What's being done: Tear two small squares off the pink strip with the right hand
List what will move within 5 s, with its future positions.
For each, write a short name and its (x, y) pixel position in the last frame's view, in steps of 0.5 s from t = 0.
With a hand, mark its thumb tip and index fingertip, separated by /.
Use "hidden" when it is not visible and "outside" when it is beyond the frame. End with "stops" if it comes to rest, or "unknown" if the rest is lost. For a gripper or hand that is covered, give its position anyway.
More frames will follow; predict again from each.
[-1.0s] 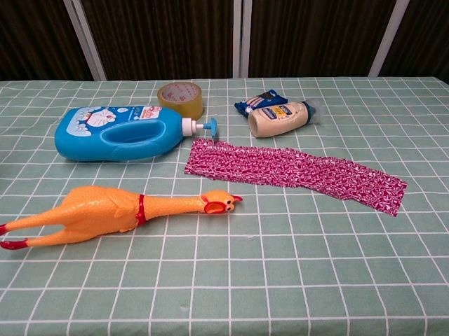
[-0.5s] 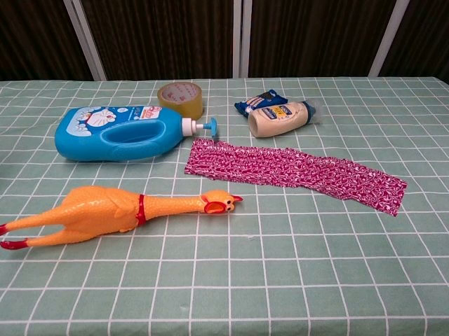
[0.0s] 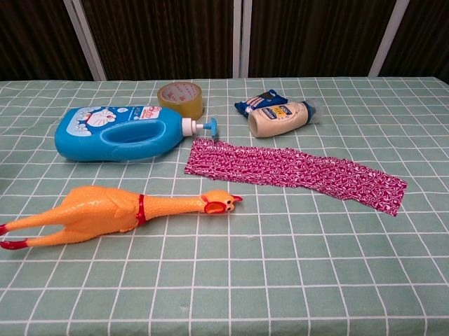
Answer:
pink patterned card: (384, 193) (384, 193) (384, 193) (384, 193) (384, 193) (385, 195) (387, 205) (388, 222) (375, 236) (366, 243) (366, 243)
right robot hand: outside outside outside outside (433, 189)/(393, 177) (429, 199)/(390, 188) (430, 211)/(390, 200) (432, 230)/(389, 218) (421, 244)/(377, 232) (405, 232)/(368, 230) (420, 182)/(384, 178)

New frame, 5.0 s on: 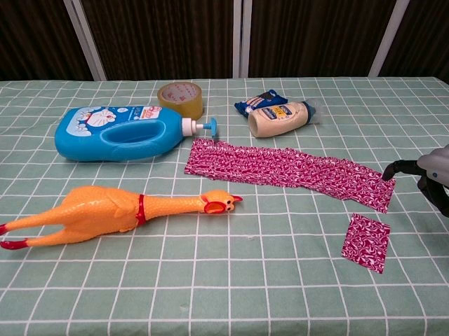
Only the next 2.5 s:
pink patterned card: (374, 190) (374, 190) (374, 190) (398, 198) (427, 214) (439, 220)
right robot hand: (420, 182)/(384, 178) (410, 181)/(377, 177) (415, 189)/(382, 186) (429, 194)/(394, 189) outside outside

